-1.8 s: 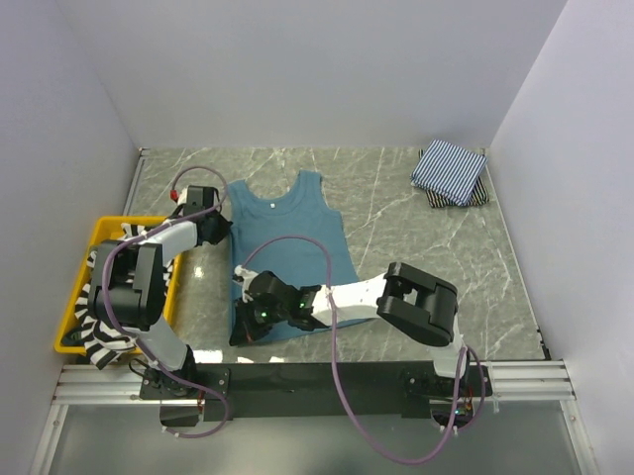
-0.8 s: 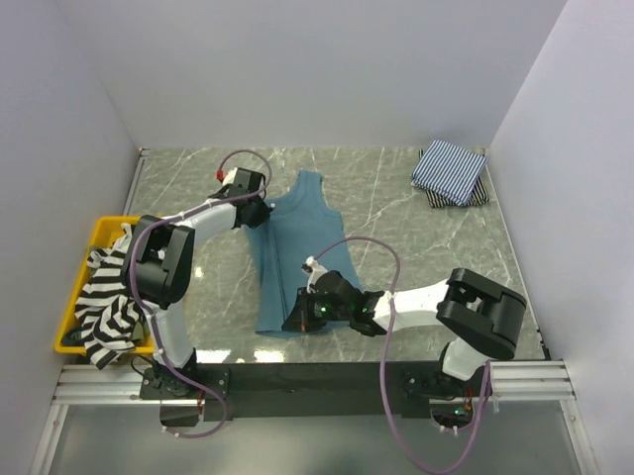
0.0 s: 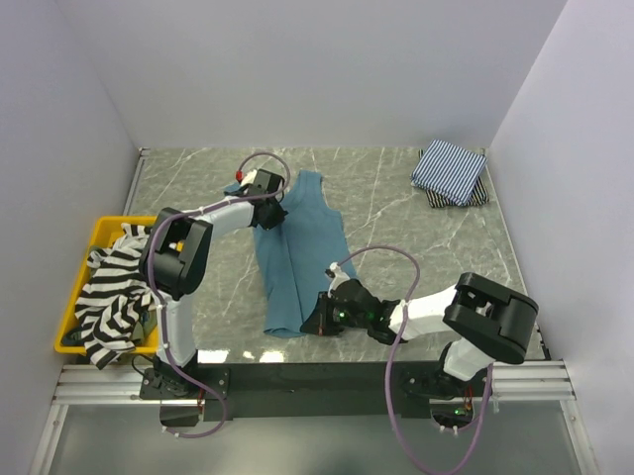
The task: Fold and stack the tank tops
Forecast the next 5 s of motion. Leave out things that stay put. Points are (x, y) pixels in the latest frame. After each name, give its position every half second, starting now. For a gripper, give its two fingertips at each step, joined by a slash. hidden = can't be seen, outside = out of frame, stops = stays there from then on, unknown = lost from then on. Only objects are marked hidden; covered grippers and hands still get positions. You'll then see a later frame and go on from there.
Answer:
robot's left gripper: (280, 221)/(280, 221) (277, 224)/(285, 219) (254, 196)/(263, 189) (216, 201)/(224, 191) (220, 197)/(230, 185) (226, 197)/(231, 190) (232, 186)/(232, 186) (246, 177)/(246, 176) (246, 184)/(260, 173) (245, 158)/(257, 148) (280, 258)/(282, 257)
robot's right gripper: (301, 329)/(301, 329) (303, 326)/(306, 326) (301, 318)/(307, 317) (275, 317)/(280, 315) (281, 321)/(282, 321) (281, 322)/(281, 322) (279, 326)/(279, 326) (277, 328)/(277, 328) (278, 334)/(287, 329) (304, 277)/(318, 276) (337, 227)/(351, 229)

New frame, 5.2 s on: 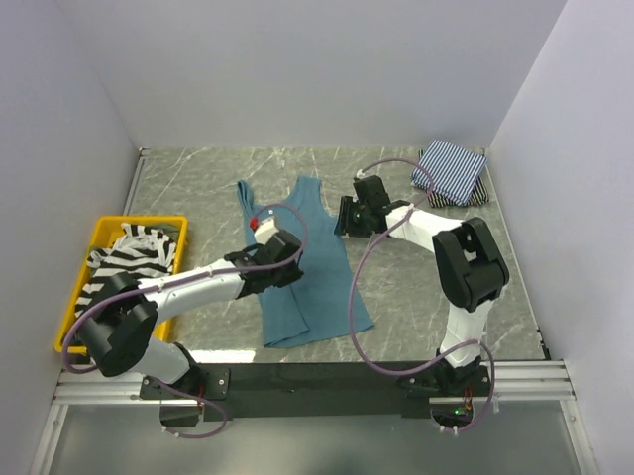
robot's left gripper: (297, 272)/(299, 271) (322, 312)/(329, 311) (336, 319)/(347, 319) (369, 320)/(384, 323) (365, 320)/(378, 322) (367, 323)/(369, 324) (354, 341)/(355, 341) (348, 345)/(349, 346) (323, 347)/(323, 347) (304, 351)/(304, 351) (292, 348)/(298, 347)
robot's right gripper: (336, 232)/(348, 233) (332, 229)/(343, 230) (340, 228)/(341, 229) (341, 229)/(341, 229) (343, 230)/(343, 230) (343, 231)/(343, 231) (355, 242)/(355, 242) (359, 239)/(359, 239) (320, 229)/(320, 229) (297, 232)/(297, 232) (293, 230)/(303, 230)

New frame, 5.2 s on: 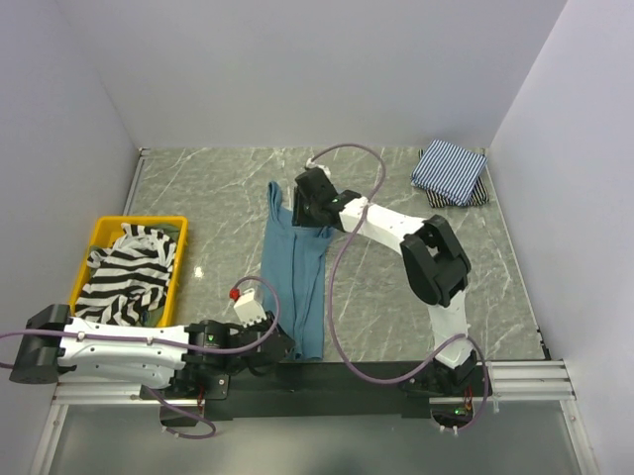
robot's left gripper: (287, 344)/(294, 341) (304, 331)/(306, 331) (303, 339)/(304, 338) (302, 342)/(302, 342) (298, 345)/(298, 345) (297, 345)/(297, 345) (297, 345)/(297, 345) (297, 345)/(297, 345) (297, 345)/(297, 345) (296, 343)/(296, 343) (307, 307)/(309, 307)
robot's right gripper: (294, 221)/(305, 221) (304, 218)/(315, 218) (308, 237)/(320, 234) (309, 239)/(315, 238) (306, 232)/(306, 232) (298, 236)/(298, 236) (296, 236)/(296, 236) (297, 237)/(297, 237) (292, 227)/(292, 227) (287, 236)/(288, 236) (293, 213)/(306, 213)

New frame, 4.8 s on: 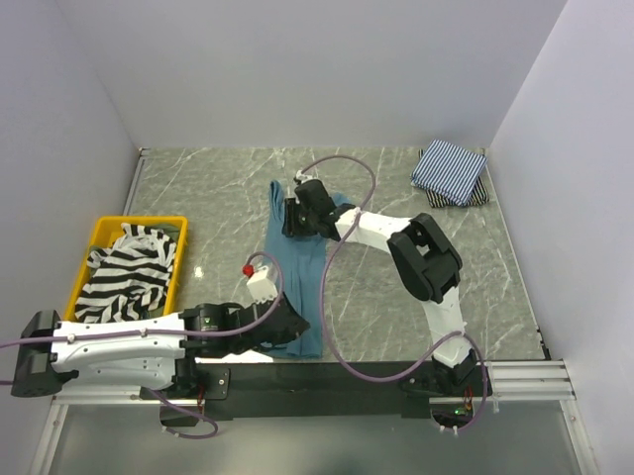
robot's left gripper: (305, 324)/(308, 323) (310, 300)/(310, 300) (315, 303)/(315, 303) (316, 308)/(316, 308) (317, 310)/(317, 310) (316, 308)/(316, 308) (306, 296)/(306, 296) (260, 280)/(268, 276) (246, 316)/(259, 309) (253, 340)/(267, 332) (258, 345)/(272, 337)
robot's right gripper: (284, 230)/(296, 230) (346, 185)/(357, 190) (344, 205)/(356, 210) (344, 202)/(350, 205) (346, 199)/(346, 199) (323, 181)/(323, 181) (315, 189)/(324, 191) (311, 178)/(321, 181) (316, 275)/(327, 276) (324, 333)/(337, 334) (313, 344)/(327, 346)

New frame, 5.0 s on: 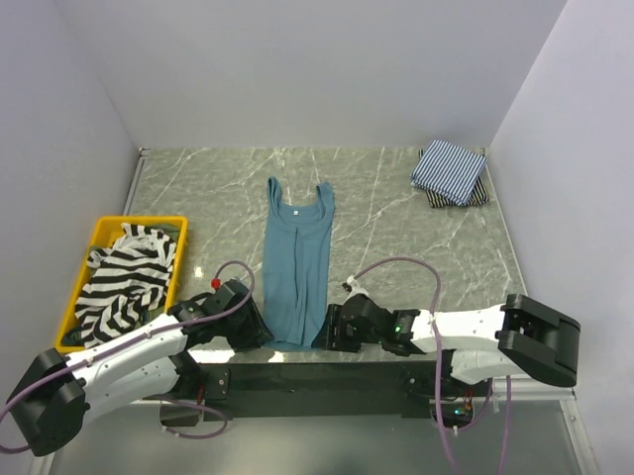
teal tank top: (295, 270) (297, 273) (299, 271) (299, 266) (299, 259) (299, 251) (299, 251) (299, 251) (299, 251) (301, 255) (307, 272)
robot's left gripper: (258, 345)/(272, 338) (267, 344)/(267, 344) (263, 365)/(263, 365) (268, 313)/(268, 313) (271, 264)/(271, 264) (275, 243)/(281, 239) (264, 236)/(273, 228) (257, 303)/(273, 291) (263, 299)/(276, 288) (269, 292)/(269, 292) (277, 319)/(277, 319)
robot's right gripper: (313, 345)/(326, 347) (323, 349)/(323, 349) (336, 365)/(336, 365) (333, 309)/(333, 309) (327, 260)/(327, 260) (321, 239)/(330, 240) (322, 233)/(335, 235) (325, 289)/(340, 290) (319, 290)/(332, 292) (324, 290)/(327, 291) (329, 327)/(330, 327)

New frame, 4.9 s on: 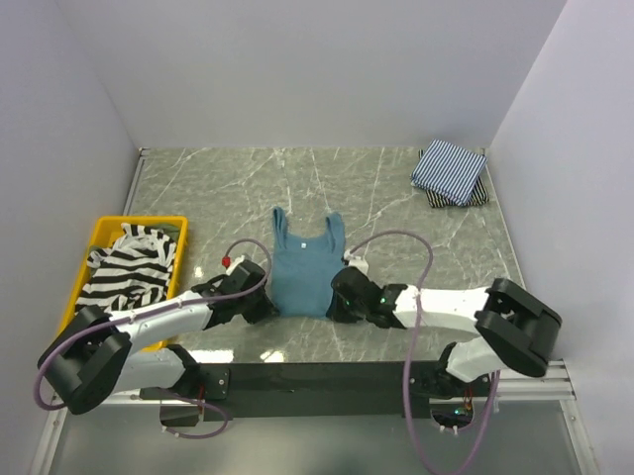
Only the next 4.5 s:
teal tank top: (306, 270) (310, 278) (314, 286) (318, 294) stops
robot's left gripper: (277, 311)/(277, 311) (274, 330)/(274, 330) (274, 331)/(274, 331) (272, 331)/(272, 331) (272, 331)/(272, 331) (271, 333)/(271, 333) (272, 332)/(272, 332) (267, 328)/(275, 324) (264, 334)/(279, 328) (268, 334)/(280, 330)
robot's right gripper: (328, 315)/(329, 315) (330, 340)/(344, 340) (290, 235)/(304, 235) (289, 223)/(303, 223) (292, 231)/(302, 231) (310, 234)/(310, 234) (311, 230)/(317, 232) (323, 229)/(335, 231) (336, 336)/(351, 336) (327, 348)/(342, 349)

